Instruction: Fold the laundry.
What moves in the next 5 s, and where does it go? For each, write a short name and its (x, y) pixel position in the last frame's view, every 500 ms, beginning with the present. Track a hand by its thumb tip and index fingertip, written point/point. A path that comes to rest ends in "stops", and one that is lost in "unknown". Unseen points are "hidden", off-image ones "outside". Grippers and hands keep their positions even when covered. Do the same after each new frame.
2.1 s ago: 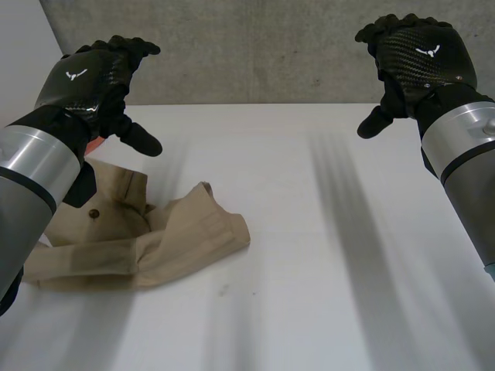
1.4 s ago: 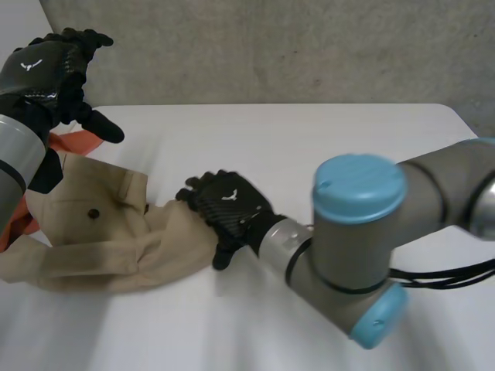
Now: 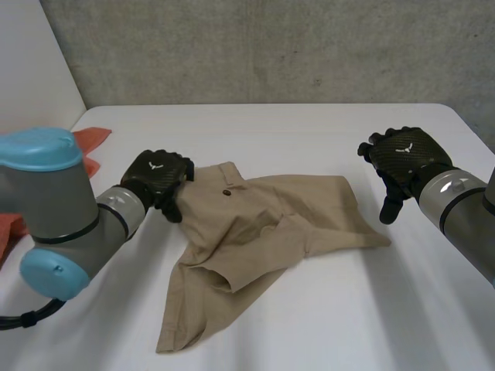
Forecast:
khaki shorts: (251, 240) (275, 223) (298, 206) (312, 196) (312, 196) (311, 195) (305, 205) (302, 213) (302, 213) (293, 205) (272, 186)
left robot hand: (177, 220)/(190, 176) (206, 198)/(233, 142) (235, 176)/(276, 107) (250, 170)/(299, 96) (245, 191)/(291, 121) (226, 185)/(267, 113) (209, 182)/(247, 106) (212, 198)/(253, 128) (235, 214)/(271, 171) (234, 183)/(248, 160) (210, 137)/(220, 110)
right robot hand: (385, 220)/(360, 151) (396, 219)/(372, 149) (407, 218)/(384, 147) (397, 216)/(382, 152) (357, 214)/(360, 167) (339, 186)/(334, 168) (304, 229)/(272, 182) (316, 257)/(274, 190) (363, 269)/(336, 204) (365, 257)/(348, 209) (375, 184)/(362, 158)

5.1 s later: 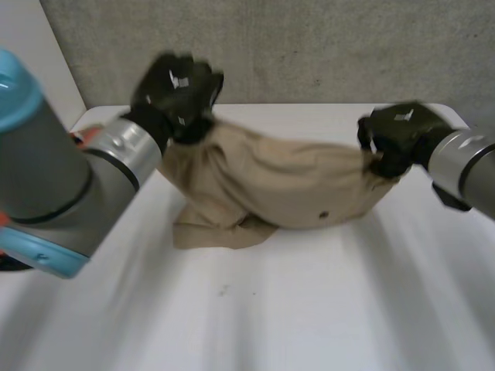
khaki shorts: (268, 182) (268, 144) (258, 109) (255, 203) (254, 208) (252, 213) (252, 214) (253, 213) (254, 211) (253, 200) (245, 156)
left robot hand: (206, 128)/(215, 100) (198, 95)/(208, 71) (177, 104)/(190, 70) (192, 253)/(215, 191) (181, 275)/(203, 224) (170, 298)/(191, 257) (173, 279)/(188, 254) (181, 284)/(198, 251) (184, 288)/(203, 251) (176, 249)/(190, 225) (144, 142)/(161, 111)
right robot hand: (377, 169)/(365, 148) (359, 102)/(349, 76) (369, 109)/(358, 82) (358, 238)/(340, 210) (357, 243)/(340, 213) (356, 247)/(339, 217) (356, 248)/(339, 217) (356, 250)/(339, 218) (356, 251)/(339, 220) (363, 227)/(347, 197) (390, 131)/(375, 105)

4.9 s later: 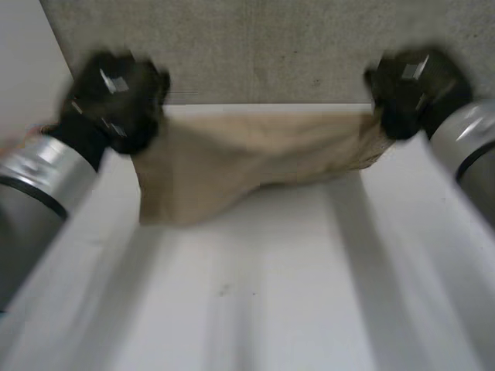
khaki shorts: (245, 158) (245, 144) (244, 130) (250, 153) (267, 232) (272, 226) (274, 213) (276, 209) (277, 206) (299, 211) (312, 216)
left robot hand: (142, 144)/(159, 112) (154, 133)/(169, 105) (167, 122)/(179, 97) (167, 171)/(180, 145) (146, 309)/(169, 275) (185, 229)/(203, 201) (206, 182)/(223, 146) (207, 192)/(226, 138) (202, 209)/(223, 139) (186, 230)/(205, 158) (185, 212)/(203, 137)
right robot hand: (393, 132)/(377, 107) (376, 124)/(363, 99) (360, 116)/(348, 92) (357, 161)/(345, 138) (375, 288)/(357, 265) (362, 240)/(349, 218) (364, 212)/(352, 182) (380, 226)/(366, 184) (391, 239)/(377, 192) (416, 232)/(406, 206) (373, 229)/(356, 207)

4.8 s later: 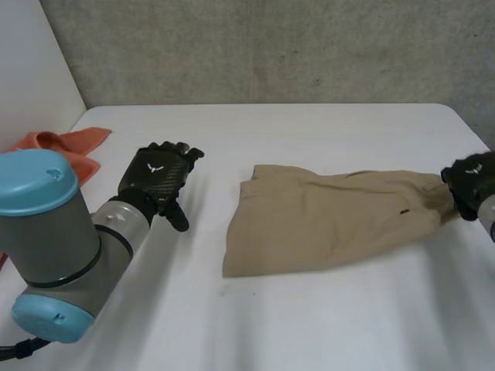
khaki shorts: (333, 218) (280, 213) (281, 222) (282, 227) (282, 228) (282, 228) (281, 228) (280, 226) (294, 216) (369, 172) (421, 148)
left robot hand: (183, 228)/(202, 154) (189, 189)/(204, 113) (225, 218)/(239, 150) (242, 230)/(259, 166) (219, 216)/(238, 147) (182, 199)/(193, 119) (153, 188)/(158, 98) (155, 195)/(160, 108) (157, 202)/(161, 118) (158, 212)/(163, 132) (159, 212)/(164, 133)
right robot hand: (464, 215)/(450, 192) (236, 250)/(214, 230) (281, 243)/(262, 201) (319, 229)/(300, 172) (340, 224)/(320, 163) (352, 247)/(332, 184) (358, 263)/(339, 202) (341, 250)/(327, 207) (343, 229)/(332, 202) (416, 178)/(408, 155) (461, 133)/(458, 106)

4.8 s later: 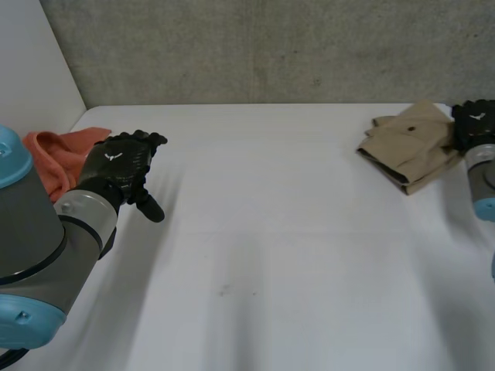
khaki shorts: (415, 146) (432, 150) (449, 154) (456, 156) stops
orange towel: (40, 185) (40, 185) (40, 185) (40, 185) (40, 185) (41, 186) (107, 197) (206, 216) (211, 219) (210, 213) (207, 252)
left robot hand: (159, 218)/(165, 140) (158, 203)/(162, 122) (156, 189)/(160, 104) (120, 191)/(123, 113) (60, 204)/(65, 141) (28, 197)/(34, 155) (120, 202)/(130, 160) (205, 222)/(220, 155) (140, 190)/(154, 138) (135, 191)/(147, 169) (143, 328)/(187, 242)
right robot hand: (459, 148)/(454, 127) (464, 112)/(463, 74) (469, 77)/(473, 21) (430, 103)/(429, 38) (361, 171)/(349, 101) (321, 213)/(302, 140) (330, 204)/(312, 129) (338, 211)/(317, 138) (324, 226)/(300, 173) (299, 176)/(287, 152) (297, 269)/(245, 226)

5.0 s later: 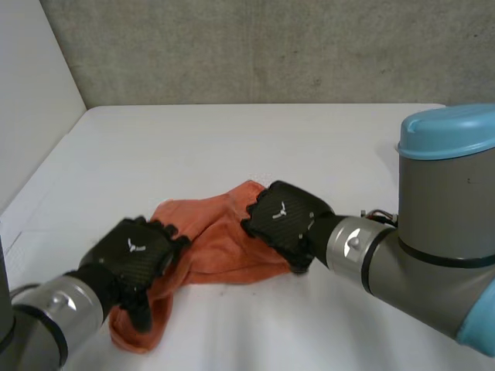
orange towel: (207, 252) (209, 244) (210, 237) (213, 191) (220, 143) (240, 184) (259, 225) (259, 225) (254, 218) (241, 184) (234, 193)
left robot hand: (143, 328)/(187, 242) (162, 265)/(195, 205) (180, 203)/(203, 168) (164, 129)/(180, 102) (132, 81)/(147, 48) (137, 172)/(158, 122) (142, 262)/(169, 196) (146, 256)/(154, 234) (131, 216)/(139, 200) (85, 134)/(93, 113) (87, 138)/(95, 119)
right robot hand: (297, 269)/(245, 226) (317, 254)/(274, 204) (337, 239)/(303, 181) (327, 182)/(304, 135) (307, 126)/(292, 95) (325, 182)/(304, 136) (343, 239)/(316, 177) (385, 247)/(353, 187) (376, 199)/(361, 174) (401, 130)/(391, 111) (390, 151)/(379, 122)

